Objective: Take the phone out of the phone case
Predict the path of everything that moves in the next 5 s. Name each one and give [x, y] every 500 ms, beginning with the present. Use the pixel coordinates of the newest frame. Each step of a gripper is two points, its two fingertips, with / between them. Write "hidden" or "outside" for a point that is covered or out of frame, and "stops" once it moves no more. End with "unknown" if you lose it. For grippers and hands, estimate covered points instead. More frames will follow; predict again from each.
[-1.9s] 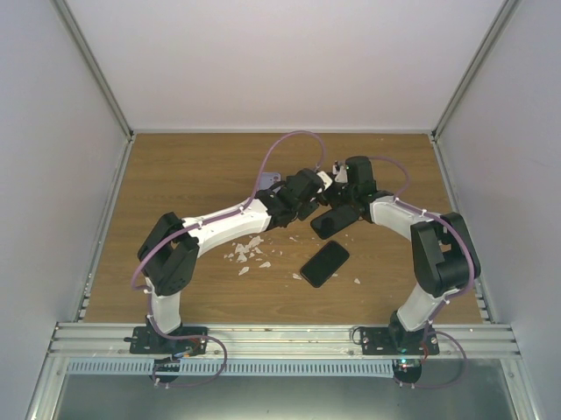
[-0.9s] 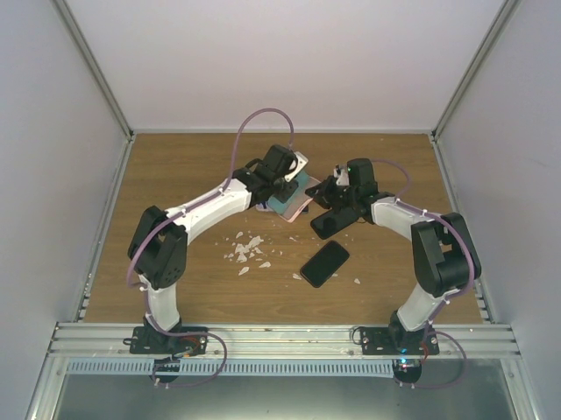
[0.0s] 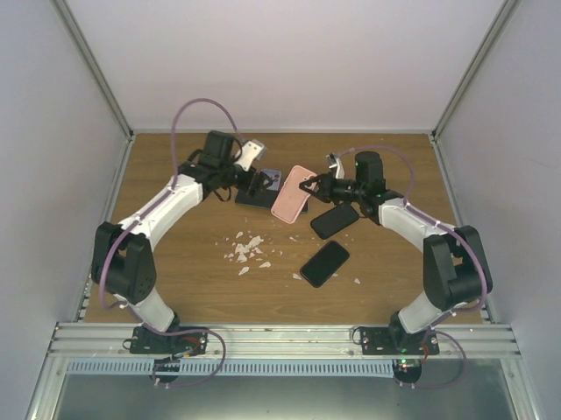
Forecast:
pink phone case: [294, 194] [303, 189] [312, 186] [318, 184] stops
teal phone with black screen: [258, 198] [259, 198] [259, 198] [259, 199] [257, 197] [255, 192] [253, 187] [253, 186] stops
robot's left gripper: [256, 172]/[273, 183] [256, 178]/[262, 204] [265, 178]/[263, 204] [267, 188]/[264, 213] [270, 190]/[265, 211] [269, 188]/[267, 201] [254, 172]/[255, 199] [253, 176]/[254, 200] [256, 178]/[257, 200] [257, 181]/[258, 198] [259, 178]/[261, 196]
robot's right gripper: [301, 186]/[302, 187] [317, 178]/[318, 179] [323, 176]/[324, 176] stops

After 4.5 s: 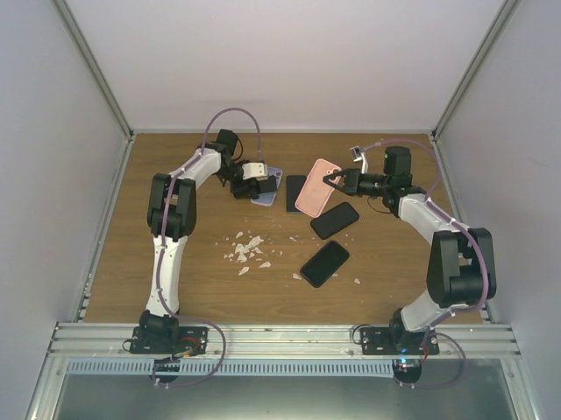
pink phone case: [318, 188] [318, 185] [307, 172] [264, 174] [241, 187] [237, 187] stops
teal phone with black screen: [255, 186] [257, 184] [246, 192] [216, 186] [214, 186] [214, 188] [212, 188] [213, 181] [222, 175] [232, 171] [247, 169]
robot's left gripper: [257, 181]/[259, 198] [259, 178]/[262, 195] [244, 184]/[252, 201] [211, 182]/[226, 193] [208, 181]/[225, 192] [208, 184]/[225, 193] [208, 185]/[225, 194] [202, 174]/[221, 183] [215, 169]/[235, 179] [223, 164]/[243, 176] [228, 161]/[254, 178]
robot's right gripper: [325, 180]/[325, 180] [325, 176]/[325, 177] [313, 164]/[314, 164] [269, 165]/[270, 166] [244, 178]/[245, 178] [239, 175]/[249, 173] [244, 165]/[257, 163] [248, 154]/[257, 157] [239, 156]/[249, 161] [241, 156]/[244, 158] [255, 156]/[256, 157]

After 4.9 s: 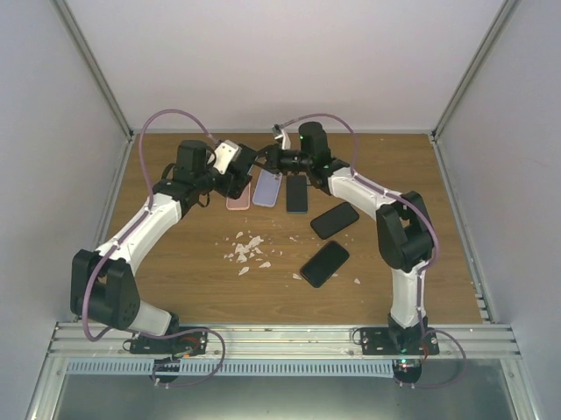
teal phone with black screen: [238, 171] [300, 156] [337, 173] [353, 187] [349, 195] [344, 197] [335, 192] [328, 191] stops
black phone in dark case: [335, 220] [335, 220] [335, 220] [335, 220] [332, 225] [325, 233] stops
robot's right gripper: [249, 158]/[250, 159] [310, 141]/[311, 141] [348, 163]/[350, 161] [358, 180]/[360, 177] [352, 189]/[353, 187] [349, 199]/[350, 197] [342, 181]/[342, 179] [336, 179]/[337, 178] [335, 177]/[339, 176] [335, 172]/[344, 170] [343, 164]/[356, 151]

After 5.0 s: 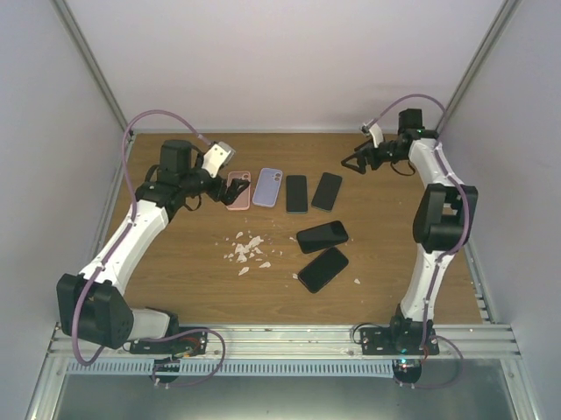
black phone in dark case: [322, 236] [322, 236] [322, 236] [322, 236] [322, 236] [323, 236] [318, 232] [310, 226] [312, 216] [315, 206] [317, 201]
robot's left gripper: [225, 164]/[248, 184] [238, 174]/[257, 200] [282, 223]/[292, 250] [292, 228]/[300, 255] [306, 227]/[314, 253] [317, 227]/[324, 248] [309, 231]/[317, 249] [300, 217]/[311, 235] [301, 209]/[314, 227] [303, 196]/[318, 214] [296, 181]/[315, 207]
robot's right gripper: [343, 163]/[356, 152] [348, 195]/[362, 176] [350, 204]/[369, 186] [358, 194]/[379, 178] [374, 185]/[397, 172] [375, 189]/[397, 177] [380, 178]/[404, 171] [364, 178]/[382, 179] [330, 199]/[344, 204] [323, 195]/[326, 197] [322, 192]/[324, 193]

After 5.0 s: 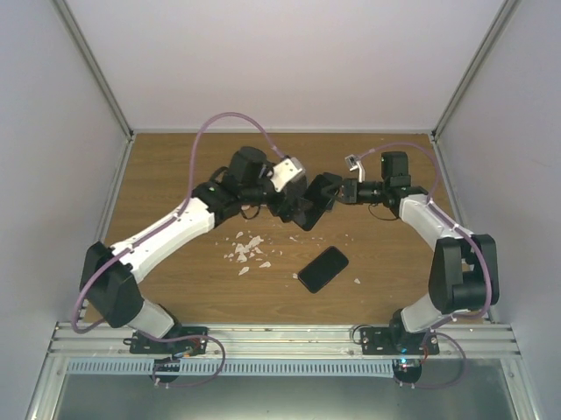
black phone in dark case: [317, 201] [312, 184] [309, 188] [306, 196] [305, 198] [305, 196] [304, 192] [304, 191] [304, 192] [302, 201] [300, 207]
robot's left gripper: [293, 179]/[312, 205] [266, 177]/[282, 199] [274, 193]/[279, 208] [276, 198]/[279, 209] [278, 208]/[278, 219] [277, 207]/[278, 218] [276, 205]/[278, 213] [275, 203]/[277, 210] [276, 204]/[278, 210] [268, 207]/[271, 211] [263, 199]/[267, 214]
robot's right gripper: [322, 192]/[323, 192] [323, 175]/[323, 175] [323, 176]/[322, 175] [318, 184]/[317, 183] [318, 186]/[317, 184] [318, 184]/[317, 182] [316, 181]/[315, 179] [315, 180]/[315, 178] [315, 180]/[314, 178] [313, 193]/[312, 191] [314, 194]/[312, 192]

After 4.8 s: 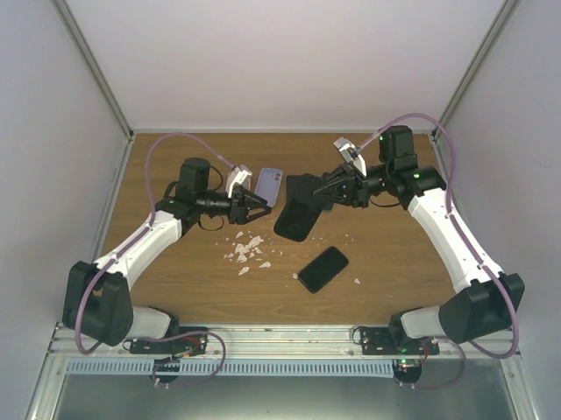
black phone in dark case: [301, 207] [300, 206] [300, 206] [300, 206] [300, 204] [299, 199] [298, 205] [296, 210] [289, 219] [284, 228] [282, 219]
robot's left gripper: [266, 203]/[270, 210] [262, 205]/[263, 231] [266, 208]/[269, 230] [269, 208]/[270, 230] [269, 204]/[272, 222] [266, 200]/[273, 213] [262, 199]/[269, 208] [265, 196]/[269, 212] [270, 190]/[270, 212] [285, 205]/[285, 219] [282, 202]/[282, 205]
robot's right gripper: [314, 194]/[312, 192] [314, 193]/[312, 191] [313, 193]/[311, 190] [313, 193]/[311, 190] [312, 192]/[311, 189] [310, 189]/[309, 186] [310, 196]/[308, 193] [308, 197]/[306, 194] [296, 211]/[295, 207] [287, 221]/[286, 218] [287, 212]/[287, 206]

